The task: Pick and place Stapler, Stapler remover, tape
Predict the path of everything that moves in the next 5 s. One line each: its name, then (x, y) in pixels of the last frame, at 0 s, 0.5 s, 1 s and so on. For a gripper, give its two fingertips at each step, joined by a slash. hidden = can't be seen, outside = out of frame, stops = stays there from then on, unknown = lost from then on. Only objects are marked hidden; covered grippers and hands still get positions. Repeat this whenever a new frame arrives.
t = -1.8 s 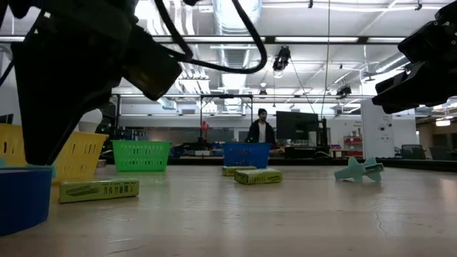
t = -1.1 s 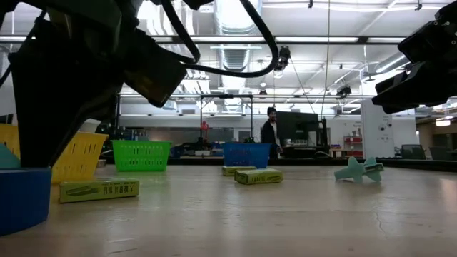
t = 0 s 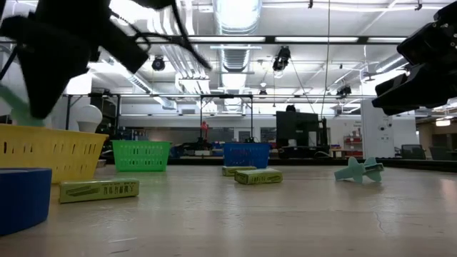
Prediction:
green staple box: (99, 191) (99, 191) (99, 191) (99, 191) (99, 191) (99, 189) (119, 181) (152, 143) (155, 107) (150, 135) hidden
robot's left gripper: (39, 115)/(38, 116) outside (89, 98)/(84, 96) (136, 125)/(136, 115) (117, 172)/(116, 171) (113, 189)/(110, 191) (142, 181)/(140, 185) (154, 130)/(154, 133) (155, 103)/(160, 105) (148, 136)/(156, 137) (149, 138)/(159, 138)

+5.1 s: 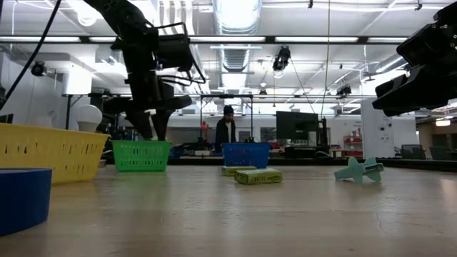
green staple box: (239, 171) (239, 171) (239, 171) (239, 171) (239, 171) (230, 153) (214, 124) (198, 95) (170, 80) (146, 100) (136, 129)
robot's left gripper: (151, 138)/(161, 138) (152, 134)/(169, 134) (210, 105)/(220, 101) (233, 137)/(241, 138) (234, 166)/(241, 171) (236, 167)/(241, 169) (240, 136)/(245, 135) (198, 93)/(202, 91) (162, 73)/(166, 72) (141, 95)/(146, 97) (132, 128)/(140, 129)

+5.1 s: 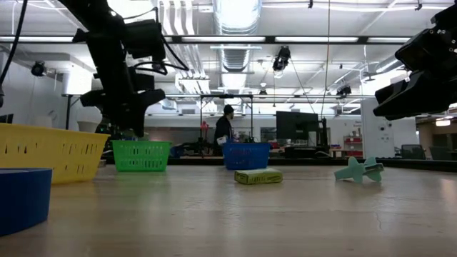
green staple box: (258, 176) (258, 176) (258, 176) (258, 176) (258, 176) (258, 176) (258, 176) (256, 176) (256, 176) (255, 169) (238, 150)
robot's left gripper: (132, 130)/(141, 131) (136, 131)/(149, 131) (172, 105)/(185, 101) (219, 68)/(228, 56) (251, 108)/(265, 100) (256, 145)/(271, 148) (250, 167)/(265, 173) (246, 173)/(258, 180) (243, 176)/(251, 181) (244, 170)/(251, 174) (231, 137)/(238, 140)

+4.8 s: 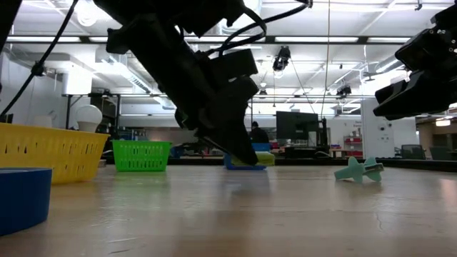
green staple box: (253, 159) (215, 137) (177, 115) (145, 126) hidden hidden hidden hidden hidden hidden hidden
blue tape roll: (16, 201) (16, 201) (16, 201) (16, 201) (16, 201) (16, 201) (16, 201) (16, 196) (49, 180) (160, 144) (230, 119)
robot's left gripper: (245, 153)/(252, 156) (207, 111)/(212, 115) (170, 90)/(177, 92) (138, 125)/(147, 127) (139, 126)/(154, 130) (162, 93)/(167, 86) (125, 92)/(105, 65) (63, 168)/(1, 159) (66, 179)/(54, 178) (196, 139)/(198, 141) (222, 105)/(226, 107)

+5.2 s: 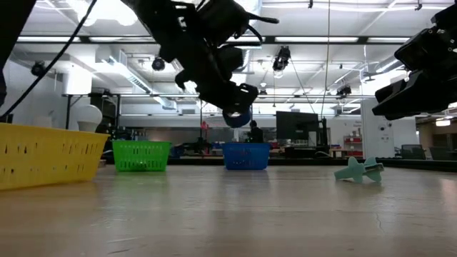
blue tape roll: (237, 114) (241, 123) (246, 132) (246, 141) (245, 149) (245, 157) stops
robot's left gripper: (226, 105)/(229, 107) (228, 120)/(232, 122) (225, 118)/(237, 122) (229, 112)/(243, 116) (278, 110)/(289, 109) (308, 98)/(314, 98) (323, 56)/(330, 47) (325, 31)/(330, 23) outside outside outside
robot's right gripper: (375, 113)/(375, 113) (375, 114)/(375, 114) (375, 114)/(375, 114) (375, 114)/(375, 114) (375, 114)/(375, 114) (376, 114)/(376, 114) (373, 106)/(373, 106) (372, 65)/(372, 65) (401, 78)/(401, 78) outside outside

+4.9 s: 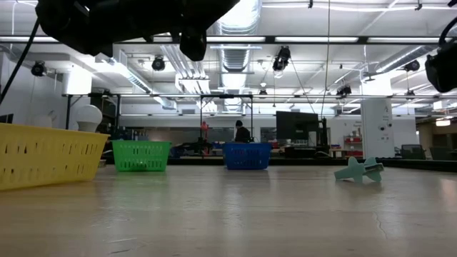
black staple remover: hidden hidden hidden hidden hidden (376, 93) (341, 76) (316, 70) (298, 67) (291, 63) (296, 64)
robot's left gripper: outside outside outside (240, 1)/outside (240, 1)/outside (241, 2)/outside (258, 31)/(261, 18) (290, 38)/(295, 30) (289, 48)/(294, 44) (290, 50)/(293, 48) (293, 48)/(293, 48)
robot's right gripper: outside outside outside outside outside (395, 88)/(395, 88) (355, 74)/(355, 74) (328, 70)/(328, 70) (311, 70)/(311, 70) (305, 62)/(305, 62) (307, 64)/(307, 64)

